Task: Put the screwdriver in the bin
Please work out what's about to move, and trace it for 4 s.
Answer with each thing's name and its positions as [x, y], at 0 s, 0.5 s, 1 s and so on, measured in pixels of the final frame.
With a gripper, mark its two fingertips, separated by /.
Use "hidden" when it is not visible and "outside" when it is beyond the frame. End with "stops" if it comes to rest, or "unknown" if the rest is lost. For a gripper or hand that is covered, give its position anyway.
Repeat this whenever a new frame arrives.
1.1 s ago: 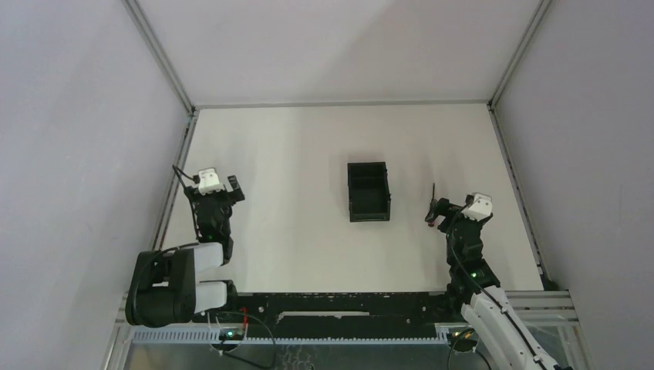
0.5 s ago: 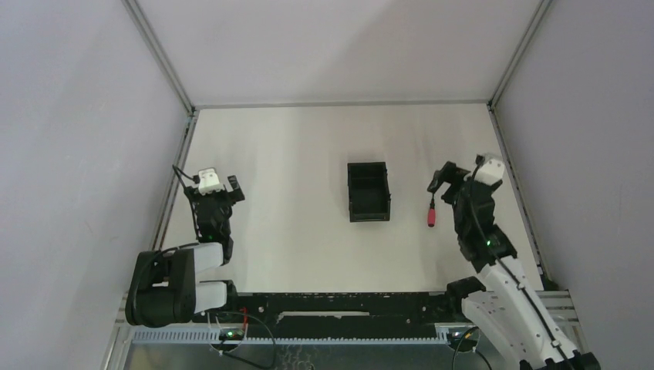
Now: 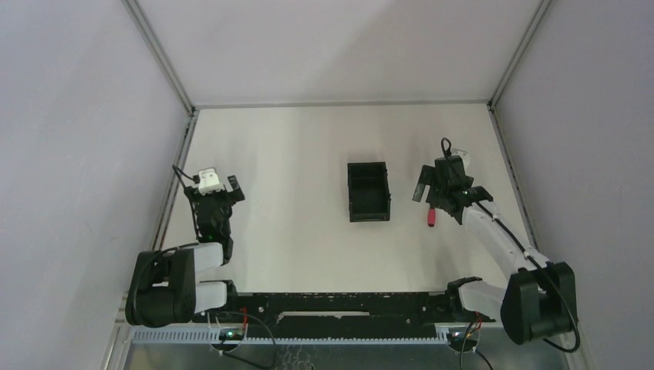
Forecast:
red-handled screwdriver: [432, 205] [432, 205] [435, 200] [396, 172] [377, 176] [372, 190] [371, 193] stops
right gripper: [416, 200]/[453, 203] [423, 211]/[441, 213] [429, 205]/[439, 206] [396, 184]/[404, 183] [378, 188]/[386, 184] [372, 197]/[380, 193] [370, 200]/[380, 195] [384, 192]/[407, 187] [422, 171]/[459, 175]

